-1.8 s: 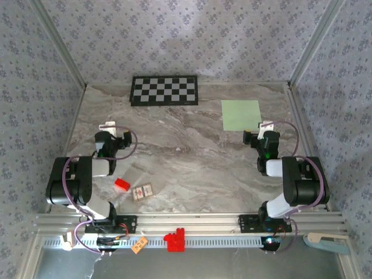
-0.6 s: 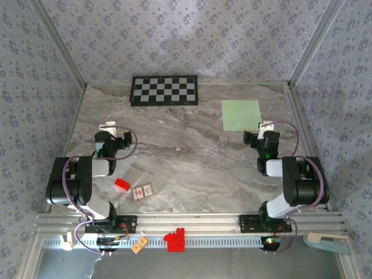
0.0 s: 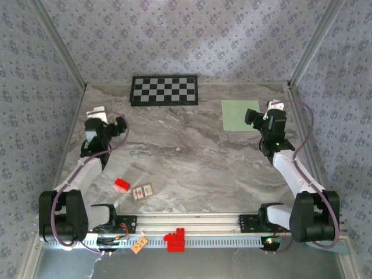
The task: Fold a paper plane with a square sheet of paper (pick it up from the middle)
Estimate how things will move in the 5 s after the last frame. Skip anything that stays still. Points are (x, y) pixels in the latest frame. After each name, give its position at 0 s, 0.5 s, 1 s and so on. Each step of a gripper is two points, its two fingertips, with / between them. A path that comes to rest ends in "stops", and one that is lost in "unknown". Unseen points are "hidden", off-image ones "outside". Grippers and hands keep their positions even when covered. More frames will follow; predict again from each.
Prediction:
light green paper sheet: (242, 115) (242, 115) (242, 115) (220, 129) (198, 144) (194, 146) (193, 147) (183, 156) (180, 159) stops
robot's left gripper: (99, 121)/(120, 117) (122, 119)/(139, 113) (140, 125)/(153, 118) (141, 127)/(154, 119) (140, 129)/(153, 120) (143, 137)/(157, 127) (151, 142)/(165, 132) (154, 144)/(171, 137) (165, 154)/(185, 153) (171, 158)/(189, 159) (171, 157)/(188, 161)
robot's right gripper: (252, 111)/(274, 116) (238, 110)/(255, 119) (235, 107)/(249, 116) (226, 118)/(242, 126) (188, 143)/(205, 152) (192, 126)/(209, 131) (196, 134)/(213, 138) (181, 143)/(198, 145) (212, 131)/(230, 139) (216, 132)/(234, 139) (217, 131)/(235, 139)

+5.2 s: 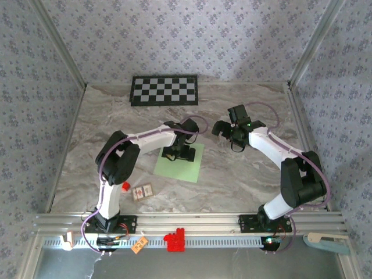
light green paper sheet: (179, 160) (179, 160) (182, 154) (184, 149) (187, 144) (185, 151) (183, 154) (182, 154) (180, 153) (176, 153) (174, 154)
robot's left gripper: (170, 157)/(188, 159) (171, 158)/(188, 159) (171, 159)/(186, 161) (175, 159)/(183, 159) (183, 143)/(187, 141) (179, 152)/(183, 150) (176, 154)/(179, 152) (170, 156)/(178, 152) (167, 155)/(180, 151) (165, 157)/(176, 155) (165, 157)/(173, 156)
robot's right gripper: (217, 131)/(235, 140) (217, 131)/(235, 140) (217, 131)/(235, 140) (218, 131)/(236, 140) (210, 128)/(222, 136) (194, 143)/(200, 146) (188, 148)/(190, 149) (189, 151)/(191, 152) (187, 150)/(189, 151) (184, 147)/(187, 148) (188, 143)/(192, 145)

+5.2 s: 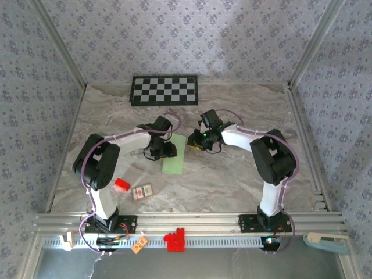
robot's right gripper: (189, 144)/(192, 146) (191, 145)/(194, 147) (191, 145)/(194, 147) (190, 146)/(193, 148) (185, 149)/(188, 151) (185, 149)/(187, 151) (195, 142)/(197, 143) (190, 146)/(192, 147) (184, 149)/(186, 150) (180, 151)/(182, 152) (180, 151)/(181, 152)

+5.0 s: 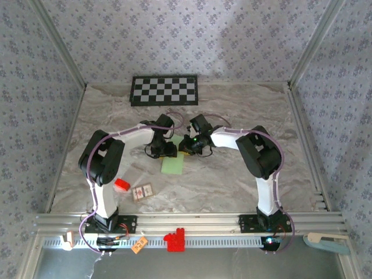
robot's left gripper: (164, 160)/(173, 159) (165, 158)/(174, 157) (162, 152)/(169, 149) (174, 152)/(176, 151) (170, 157)/(172, 157) (161, 160)/(162, 159) (169, 152)/(171, 151) (159, 153)/(161, 152) (167, 150)/(169, 149) (166, 145)/(168, 144) (162, 139)/(164, 138)

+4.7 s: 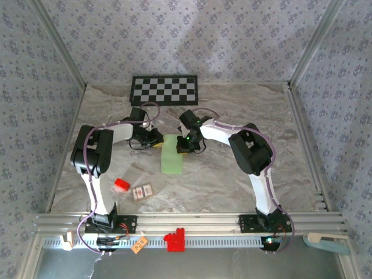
light green paper sheet: (172, 154) (172, 154) (173, 155) (173, 155) (173, 155) (173, 155) (173, 155) (173, 155) (173, 155) (173, 155) (180, 149)
robot's left gripper: (161, 143)/(163, 142) (168, 141)/(170, 140) (164, 139)/(166, 138) (162, 137)/(164, 136) (168, 159)/(169, 158) (163, 165)/(165, 165) (166, 165)/(168, 164) (163, 171)/(165, 170) (165, 169)/(166, 168) (157, 177)/(159, 176) (163, 153)/(167, 149)
robot's right gripper: (181, 154)/(182, 154) (181, 154)/(182, 154) (181, 154)/(182, 154) (181, 154)/(182, 154) (181, 154)/(182, 154) (181, 154)/(183, 154) (181, 154)/(183, 154) (181, 154)/(183, 154) (181, 154)/(183, 154) (182, 154)/(183, 154) (187, 147)/(189, 147)

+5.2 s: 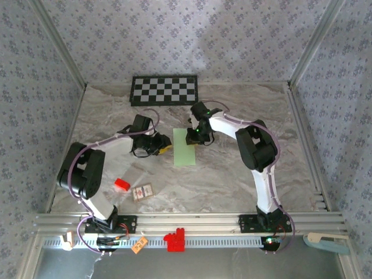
robot's left gripper: (167, 149)/(171, 145) (177, 141)/(180, 139) (176, 145)/(179, 143) (176, 145)/(179, 143) (176, 145)/(178, 143) (176, 145)/(178, 143) (176, 145)/(178, 143) (176, 145)/(180, 142) (179, 142)/(182, 139) (178, 144)/(181, 141) (178, 144)/(181, 142)
robot's right gripper: (189, 144)/(192, 144) (195, 140)/(203, 142) (197, 145)/(205, 148) (193, 152)/(200, 155) (191, 158)/(197, 160) (190, 159)/(195, 161) (191, 158)/(194, 159) (194, 159)/(194, 159) (196, 163)/(196, 163) (190, 156)/(190, 156) (183, 153)/(184, 153)

